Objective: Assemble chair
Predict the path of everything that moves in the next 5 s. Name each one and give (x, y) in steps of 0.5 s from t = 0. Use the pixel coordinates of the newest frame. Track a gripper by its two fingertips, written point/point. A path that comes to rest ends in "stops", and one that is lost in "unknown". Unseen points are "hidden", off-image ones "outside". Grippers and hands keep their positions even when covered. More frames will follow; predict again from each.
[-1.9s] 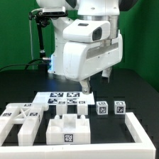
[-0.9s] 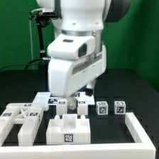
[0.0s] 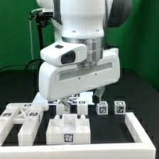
white chair seat: (69, 130) (69, 130) (69, 130) (69, 130) (67, 131) (66, 132) (80, 134) (99, 135) (106, 136) (108, 135) (108, 135)
gripper: (71, 112)/(94, 105) (74, 113)/(101, 109) (70, 124)/(96, 120) (70, 133)/(96, 129) (78, 132)/(89, 131) (83, 131)/(84, 131) (90, 131)/(91, 131) (116, 137)/(117, 137) (126, 136)/(128, 136) (121, 132)/(126, 131) (95, 106)/(121, 101)

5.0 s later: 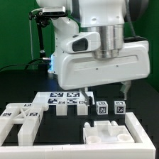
gripper: (95, 106)/(121, 101) (89, 106)/(116, 101) (64, 107)/(88, 104) (67, 106)/(91, 103) (71, 105)/(94, 103) (70, 106)/(93, 104) (69, 105)/(91, 103) (69, 108)/(92, 106) (69, 111)/(91, 109) (74, 111)/(86, 110) (76, 109)/(85, 108)

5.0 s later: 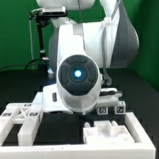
white chair leg: hidden hidden (88, 91) (88, 89) (99, 94) (111, 104) (117, 110) (120, 113) (124, 117) (126, 119) (128, 121)
gripper: (76, 109)/(85, 108) (81, 86)/(92, 85) (81, 90)/(93, 89) (81, 89)/(93, 87) (98, 87)/(111, 85) (104, 94)/(117, 92) (111, 101)/(124, 99) (118, 107)/(131, 105) (118, 108)/(131, 106) (120, 112)/(133, 110) (123, 113)/(136, 111)

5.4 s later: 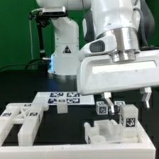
white chair seat: (110, 135) (110, 135) (110, 135) (110, 135) (110, 135) (110, 135) (111, 134) (112, 134) (114, 133) stops
gripper: (118, 113)/(141, 110) (111, 108)/(141, 104) (111, 102)/(141, 98) (113, 110)/(142, 105) (113, 115)/(141, 110) (122, 113)/(134, 110) (122, 112)/(136, 111) (127, 111)/(138, 113) (125, 110)/(141, 114) (119, 111)/(150, 113) (118, 114)/(146, 110)

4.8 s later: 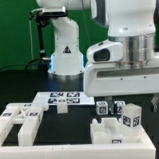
gripper: (118, 113)/(148, 111) (119, 116)/(144, 110) (124, 116)/(137, 112) (125, 115)/(137, 113) (124, 114)/(138, 115) (126, 113)/(137, 116) (126, 111)/(140, 118) (119, 111)/(147, 117) (117, 114)/(147, 114) (120, 116)/(141, 112) (124, 115)/(136, 113)

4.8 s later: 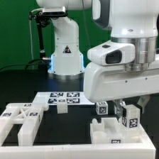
gripper: (124, 115)/(136, 113) (123, 115)/(137, 114) (124, 114)/(136, 116) (125, 112)/(135, 117) (116, 112)/(144, 117) (115, 113)/(145, 113) (116, 117)/(140, 111) (122, 115)/(133, 113) (123, 115)/(136, 114) (124, 114)/(137, 115) (125, 113)/(136, 117)

